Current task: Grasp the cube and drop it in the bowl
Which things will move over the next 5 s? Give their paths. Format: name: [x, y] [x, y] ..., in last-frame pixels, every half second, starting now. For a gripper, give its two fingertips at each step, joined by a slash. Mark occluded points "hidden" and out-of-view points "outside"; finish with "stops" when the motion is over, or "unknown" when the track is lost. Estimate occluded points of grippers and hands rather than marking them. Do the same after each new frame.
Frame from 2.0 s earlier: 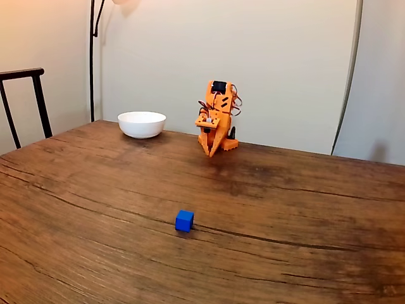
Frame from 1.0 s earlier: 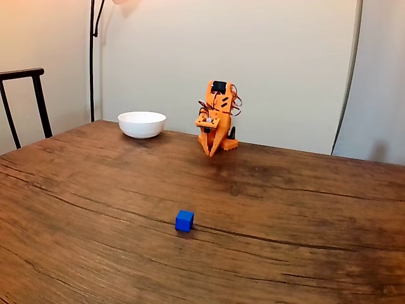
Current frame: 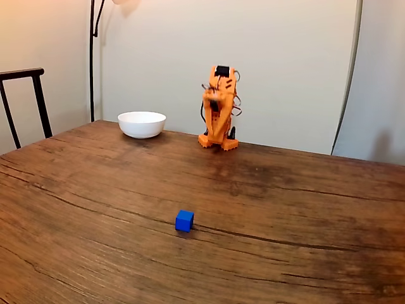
gripper: [214, 130]/[214, 130] [210, 108]/[210, 108] [201, 104]/[201, 104] [204, 120]/[204, 120] [204, 157]/[192, 156] [204, 190]/[159, 184] [206, 220]/[158, 212] [206, 229]/[159, 222] [207, 229]/[170, 224] [207, 229]/[174, 224] [206, 229]/[184, 226]

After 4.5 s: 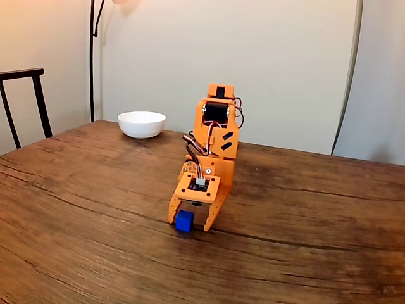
blue cube: [184, 221] [190, 222] [191, 223] [191, 223] [192, 223] [193, 223] [187, 206] [168, 179] [123, 136] [99, 96] [110, 78]
gripper: [207, 229]/[174, 224] [206, 229]/[184, 226] [205, 235]/[183, 232] [204, 235]/[183, 231] [206, 228]/[185, 225] [202, 228]/[190, 226] [196, 221]/[184, 219] [172, 180]/[162, 178] [122, 133]/[117, 132] [86, 78]/[86, 80] [97, 65]/[100, 67]

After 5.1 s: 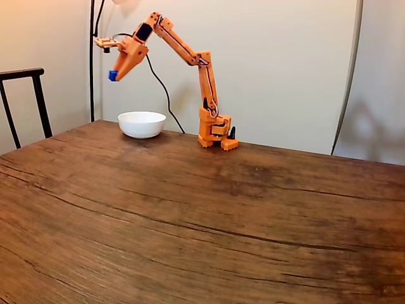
blue cube: [114, 76] [137, 86] [143, 113] hidden hidden hidden hidden hidden hidden hidden hidden
gripper: [102, 68]/[106, 70] [125, 81]/[129, 83] [131, 113]/[136, 115] [134, 116]/[147, 120] [122, 98]/[128, 100] [142, 70]/[142, 70] [184, 73]/[184, 73] [203, 97]/[203, 97] [205, 127]/[205, 127] [205, 141]/[205, 141] [207, 151]/[207, 151]

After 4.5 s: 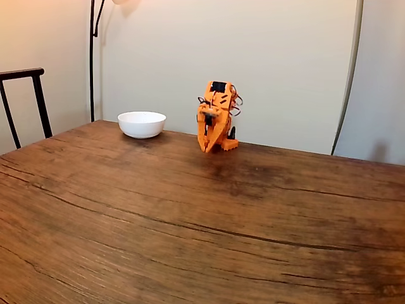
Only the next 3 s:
gripper: [205, 141]/[205, 141] [207, 151]/[207, 151] stops

